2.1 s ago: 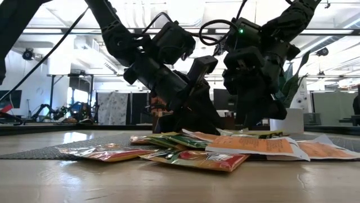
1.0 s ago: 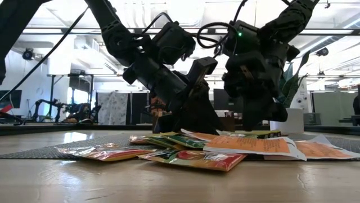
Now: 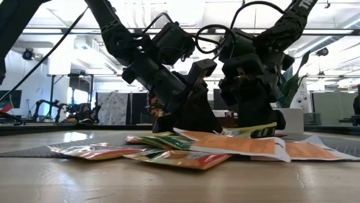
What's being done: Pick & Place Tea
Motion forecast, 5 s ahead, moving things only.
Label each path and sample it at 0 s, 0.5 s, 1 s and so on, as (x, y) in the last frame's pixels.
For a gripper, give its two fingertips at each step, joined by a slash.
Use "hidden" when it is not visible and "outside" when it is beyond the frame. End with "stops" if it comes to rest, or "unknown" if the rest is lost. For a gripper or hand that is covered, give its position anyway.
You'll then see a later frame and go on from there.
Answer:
light green tea packet: (226, 133) (226, 133) (224, 134) (222, 134) (222, 134) (209, 124) (193, 67) (191, 20) hidden hidden hidden
shiny red tea packet: (178, 158) (177, 158) (175, 158) (171, 158) stops
robot's left gripper: (213, 139)/(218, 134) (213, 139)/(218, 134) (213, 139)/(218, 134) (213, 140)/(218, 134) (212, 140)/(217, 134) (213, 115)/(217, 109) (187, 55)/(191, 51) (171, 17)/(175, 12) outside outside outside
robot's right gripper: (243, 133)/(248, 141) (233, 117)/(238, 124) (233, 125)/(241, 134) (224, 122)/(231, 133) (235, 131)/(239, 135) (227, 121)/(227, 121) (194, 63)/(194, 63) (196, 17)/(196, 17) outside outside outside

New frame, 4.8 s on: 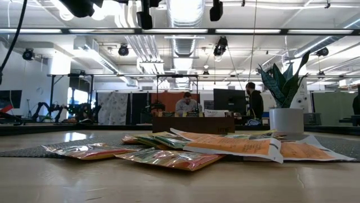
light green tea packet: hidden hidden (177, 1) (178, 27) (169, 34) (163, 25) (162, 25) (162, 21) (161, 13) (161, 6) (164, 4)
robot's left gripper: outside outside outside (176, 31)/(176, 31) (166, 37)/(167, 37) (155, 36)/(155, 36) (159, 31)/(159, 31) (159, 32)/(160, 31) (157, 33)/(159, 29) (139, 7)/(143, 2) outside
robot's right gripper: outside outside outside (188, 21)/(190, 26) (191, 32)/(192, 36) (179, 6)/(179, 14) (167, 13)/(168, 24) (165, 19)/(166, 22) (171, 30)/(171, 30) (168, 4)/(168, 4) (180, 2)/(180, 2)

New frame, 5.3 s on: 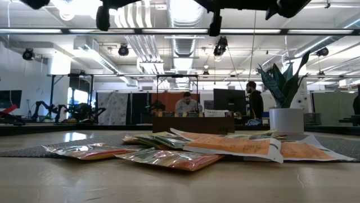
light green tea packet: hidden hidden hidden hidden hidden (175, 22) (181, 37) (186, 43) (185, 46) (185, 47) (185, 52)
robot's left gripper: outside outside outside outside outside (171, 18)/(171, 18) (183, 26)/(183, 26) (187, 29)/(187, 29) (187, 34)/(187, 34) stops
robot's right gripper: outside outside outside outside outside (189, 14)/(189, 25) (192, 17)/(192, 23) (195, 32)/(193, 36) (194, 31)/(192, 35) (192, 38)/(191, 40) (192, 38)/(191, 39)

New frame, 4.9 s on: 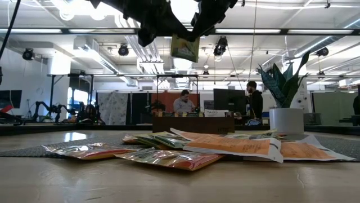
light green tea packet: (185, 48) (186, 68) (188, 88) (191, 108) (193, 114) (193, 119) stops
robot's left gripper: (187, 35)/(187, 35) (183, 45)/(184, 42) (174, 53)/(177, 50) (168, 59)/(171, 57) (166, 61)/(169, 58) (166, 61)/(169, 59) (153, 73)/(156, 71) (144, 82)/(147, 81) (149, 87)/(151, 85) (180, 87)/(183, 82) (224, 94)/(227, 89)
robot's right gripper: (192, 38)/(191, 40) (192, 41)/(192, 41) (192, 73)/(192, 73) (194, 100)/(194, 100) (196, 106)/(196, 106) (199, 104)/(199, 104) (208, 76)/(208, 78) (235, 83)/(234, 86) (259, 83)/(263, 85) (281, 114)/(287, 116) (277, 126)/(280, 127)

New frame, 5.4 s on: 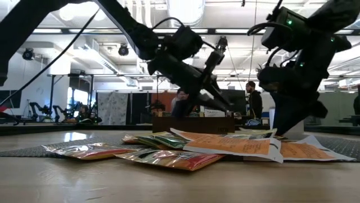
yellow and red tea packet: (263, 134) (259, 134) (259, 134) (257, 134) (257, 134) (257, 134) (257, 134) (251, 129) (224, 100) (197, 63) (192, 64)
shiny red tea packet: (91, 152) (85, 151) (85, 151) (80, 150) stops
shiny red tea packet: (171, 158) (165, 159) (165, 159) (155, 158) (155, 158) (155, 158) (153, 158) stops
orange and white tea packet: (234, 147) (229, 148) (229, 148) (220, 147) stops
orange and white tea packet: (299, 151) (294, 151) (294, 151) (282, 150) (282, 150) (282, 150) (280, 150) stops
robot's left gripper: (224, 109)/(228, 105) (230, 118)/(233, 114) (229, 129)/(233, 125) (227, 133)/(234, 127) (230, 130)/(239, 122) (237, 133)/(246, 124) (241, 129)/(247, 123) (242, 129)/(242, 129) (207, 91)/(207, 91) (184, 56)/(184, 56) (177, 60)/(177, 60)
robot's right gripper: (277, 137)/(279, 137) (275, 139)/(276, 140) (273, 138)/(275, 139) (271, 137)/(273, 138) (270, 136)/(271, 137) (269, 136)/(271, 137) (269, 135)/(270, 137) (263, 127)/(265, 128) (243, 55)/(243, 57) (214, 42)/(214, 46) (187, 44)/(189, 47)

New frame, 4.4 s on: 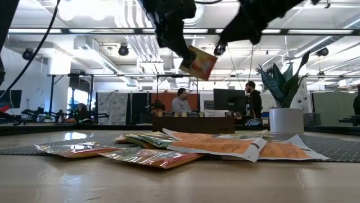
yellow and red tea packet: (198, 63) (193, 64) (189, 65) (184, 67) (183, 67) (185, 64) (187, 63) (186, 64) (185, 64) (185, 64) (184, 60)
robot's left gripper: (186, 58)/(186, 58) (177, 60)/(177, 60) (176, 60)/(176, 60) (172, 61)/(172, 61) (171, 60)/(171, 60) (175, 58)/(175, 58) (177, 57)/(177, 57) (175, 57)/(175, 57) (176, 58)/(176, 58) (175, 57)/(175, 57) (180, 46)/(180, 46)
robot's right gripper: (219, 38)/(220, 42) (191, 42)/(192, 46) (186, 49)/(187, 51) (186, 46)/(186, 47) (186, 48)/(188, 51) (187, 50)/(188, 53) (187, 51)/(187, 51) (188, 50)/(189, 52) (187, 54)/(189, 58) (186, 59)/(187, 60) (189, 58)/(189, 58)

